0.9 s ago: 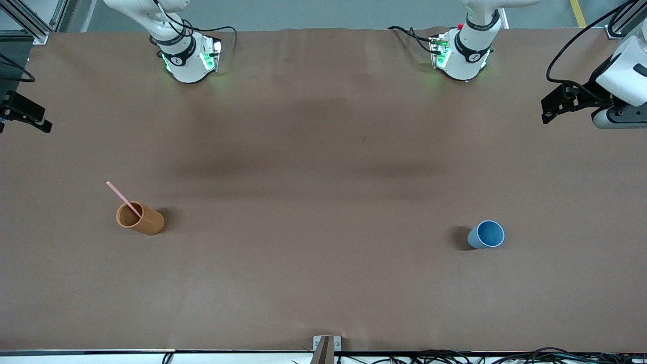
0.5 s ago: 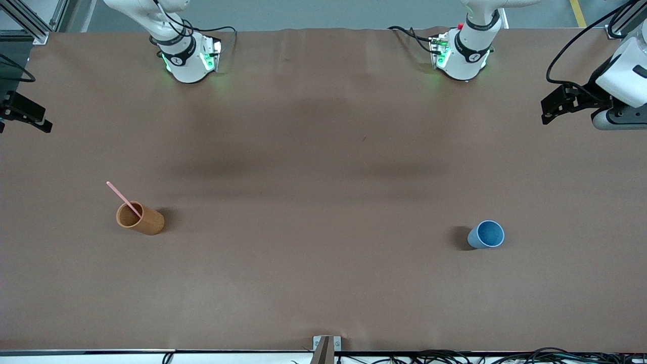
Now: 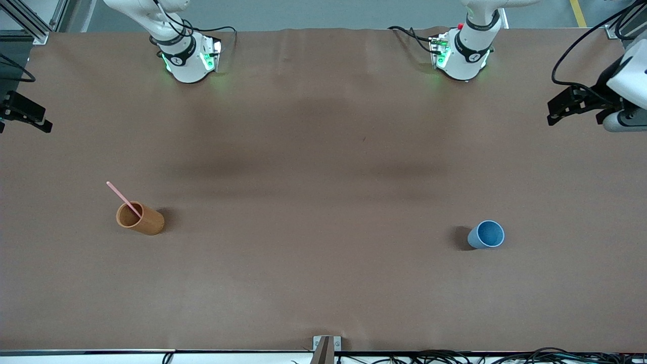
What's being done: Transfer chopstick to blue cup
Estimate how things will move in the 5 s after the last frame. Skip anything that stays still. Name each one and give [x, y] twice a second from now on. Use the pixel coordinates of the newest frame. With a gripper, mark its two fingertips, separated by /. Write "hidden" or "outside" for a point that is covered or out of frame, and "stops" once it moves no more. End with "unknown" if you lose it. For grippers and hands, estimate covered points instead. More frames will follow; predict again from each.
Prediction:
pink chopstick: [130, 206] [130, 206] [130, 206] [130, 206] [130, 206] [130, 206] [130, 206] [130, 206] [130, 207] [125, 210] [115, 203]
blue cup: [486, 235] [486, 235] [486, 235] [486, 235] [486, 235] [484, 232] [470, 220] [396, 194] [343, 179] [322, 175] [317, 177]
robot's left gripper: [550, 122]/[594, 121] [542, 161]/[582, 160] [521, 224]/[553, 222] [503, 239]/[531, 237] [494, 234]/[516, 233] [500, 233]/[503, 232] [485, 220]/[487, 220] [407, 193]/[409, 193] [352, 178]/[353, 177] [334, 171]/[335, 170] [327, 176]/[330, 175]
robot's right gripper: [5, 129]/[49, 129] [5, 129]/[49, 129] [10, 139]/[53, 138] [34, 171]/[68, 169] [69, 185]/[98, 184] [91, 185]/[111, 185] [101, 186]/[116, 186] [109, 185]/[119, 185] [112, 185]/[116, 186] [104, 187]/[107, 187] [76, 175]/[79, 175]

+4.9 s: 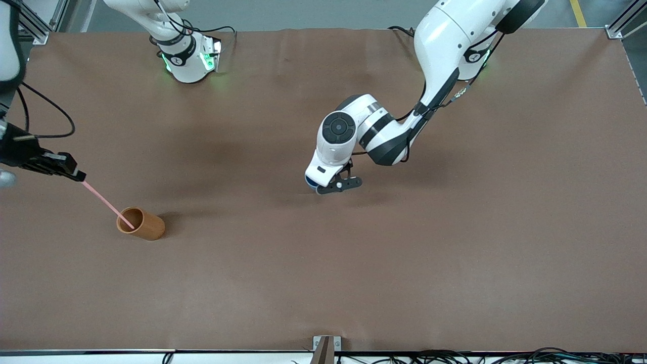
pink chopstick: [108, 204] [153, 197] [215, 180] [286, 153] [309, 151] [314, 162] [310, 170] [303, 174] stops
robot's left gripper: [328, 175]/[330, 175] [320, 185]/[341, 180] [406, 197]/[440, 186] [504, 174]/[546, 167] [529, 144]/[575, 139] [542, 117]/[588, 116] [542, 111]/[586, 110] [543, 112]/[587, 112] [537, 112]/[581, 113] stops
robot's right gripper: [80, 177]/[83, 177] [108, 170]/[111, 170] [210, 155]/[213, 155] [285, 124]/[288, 125] [304, 128]/[307, 128] [311, 140]/[315, 141] [303, 157]/[315, 160] [255, 165]/[288, 170] [126, 167]/[167, 170] [30, 137]/[72, 141] outside/[41, 110]

